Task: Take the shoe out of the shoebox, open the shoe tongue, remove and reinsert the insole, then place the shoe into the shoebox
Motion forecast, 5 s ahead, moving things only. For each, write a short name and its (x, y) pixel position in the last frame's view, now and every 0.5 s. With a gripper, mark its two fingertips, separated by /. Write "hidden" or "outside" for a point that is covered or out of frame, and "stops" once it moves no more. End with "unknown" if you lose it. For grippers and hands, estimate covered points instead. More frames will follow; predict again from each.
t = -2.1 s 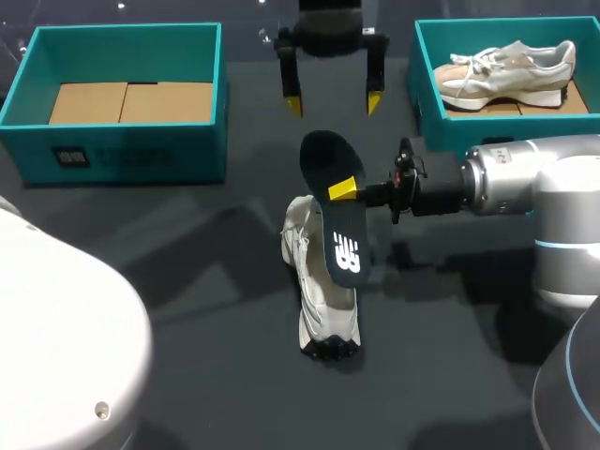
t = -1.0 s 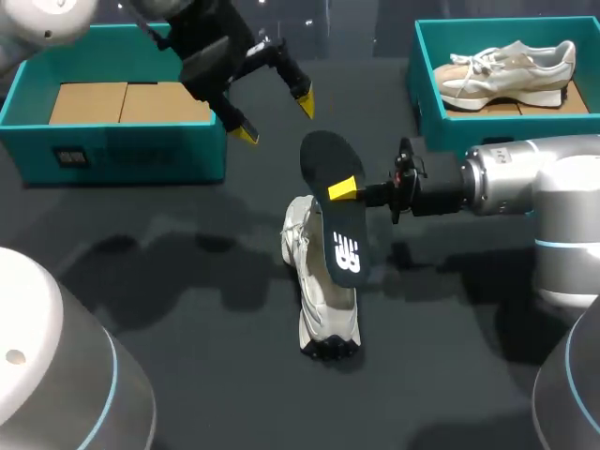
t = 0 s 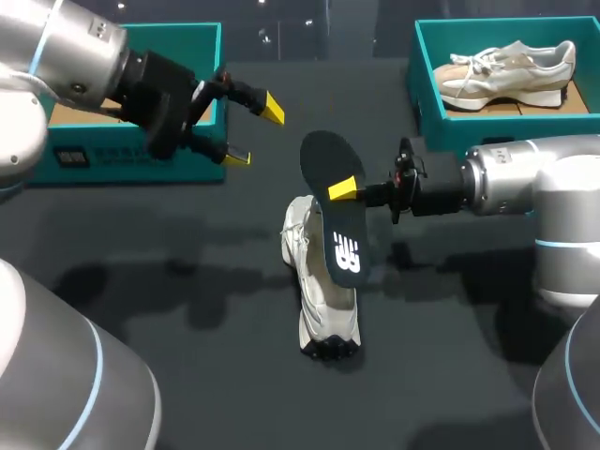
black insole with blue underside: (337, 206) (337, 206) (335, 206) (326, 203) (321, 204) (319, 204) (318, 204) (317, 204) (318, 203) (318, 203) (313, 202)
robot's left gripper: (281, 122)/(250, 158) (261, 140)/(243, 175) (274, 153)/(262, 191) (294, 164)/(288, 187) (304, 165)/(301, 183) (314, 169)/(312, 180) (320, 163)/(318, 172) (324, 171)/(323, 176) (324, 174)/(324, 176) (325, 172)/(324, 174) (320, 170)/(320, 172)
robot's right gripper: (328, 196)/(328, 198) (328, 196)/(328, 198) (327, 194)/(327, 196) (316, 191)/(316, 194) (311, 192)/(311, 194) (309, 193)/(309, 195) (308, 193)/(308, 195) (308, 192)/(308, 195) (309, 193)/(309, 195) (317, 182)/(316, 203) (343, 180)/(337, 215)

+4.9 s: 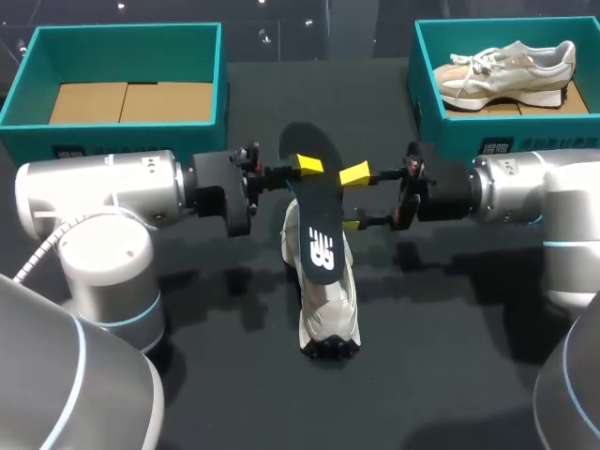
black insole with blue underside: (315, 201) (303, 210) (303, 228) (302, 245) (299, 256) (289, 262) (270, 275) (266, 284) (271, 290) (276, 296) (287, 295)
robot's left gripper: (321, 170)/(321, 172) (310, 178)/(309, 180) (300, 181)/(299, 184) (319, 226)/(318, 229) (312, 225)/(311, 228) (309, 241)/(308, 244) (292, 259)/(291, 263) (296, 278)/(295, 282) (297, 284)/(297, 288) (300, 292)/(300, 296) (312, 293)/(311, 298)
robot's right gripper: (339, 181)/(333, 215) (345, 181)/(339, 214) (352, 199)/(353, 214) (367, 235)/(366, 229) (370, 237)/(369, 229) (368, 251)/(368, 228) (369, 276)/(370, 242) (372, 294)/(372, 253) (364, 306)/(376, 263) (367, 314)/(373, 265) (367, 317)/(372, 267)

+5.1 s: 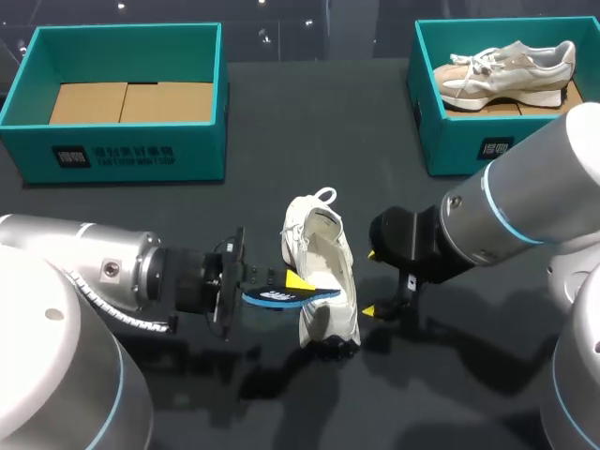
black insole with blue underside: (289, 295) (309, 295) (314, 293) (317, 289) (317, 285) (316, 283) (316, 284) (319, 283) (323, 281) (327, 279) (329, 276)
robot's left gripper: (314, 294)/(313, 298) (335, 290)/(335, 294) (339, 291)/(339, 294) (340, 287)/(340, 290) (340, 284)/(340, 288) (337, 282)/(337, 286) (335, 285)/(335, 288) (335, 284)/(335, 287) (340, 281)/(340, 284) stops

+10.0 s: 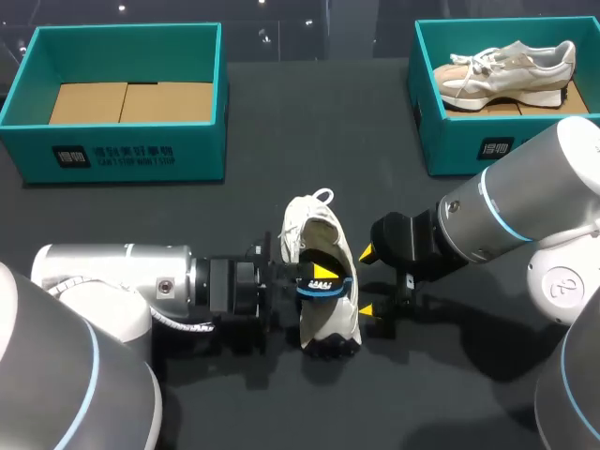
black insole with blue underside: (323, 271) (326, 265) (329, 263) stops
robot's left gripper: (336, 280)/(336, 284) (339, 280)/(339, 283) (344, 271)/(344, 285) (330, 275)/(329, 287) (333, 281)/(333, 284) (343, 278)/(342, 285) (339, 284)/(338, 291) (338, 281)/(337, 284) (344, 279)/(344, 285) (340, 289)/(339, 292) (344, 279)/(342, 294)

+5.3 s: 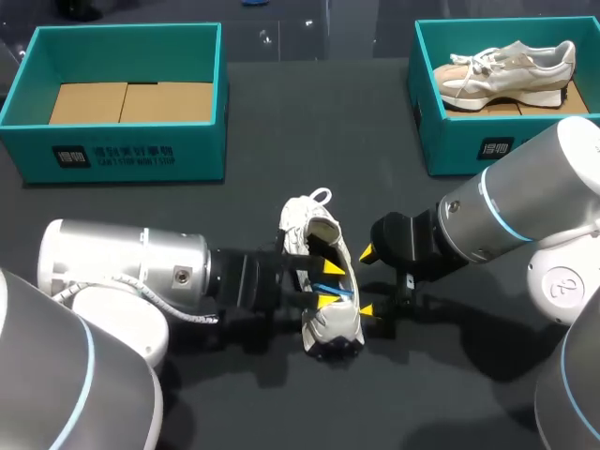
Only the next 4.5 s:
robot's left gripper: (342, 277)/(339, 296) (330, 276)/(324, 297) (306, 273)/(298, 294) (284, 272)/(274, 292) (252, 268)/(242, 281) (229, 261)/(229, 261) (236, 267)/(236, 267) (248, 262)/(248, 262) (269, 256)/(269, 256) (287, 266)/(287, 266)
robot's right gripper: (364, 314)/(364, 268) (364, 314)/(364, 268) (364, 314)/(364, 268) (389, 315)/(391, 268) (417, 312)/(417, 264) stops

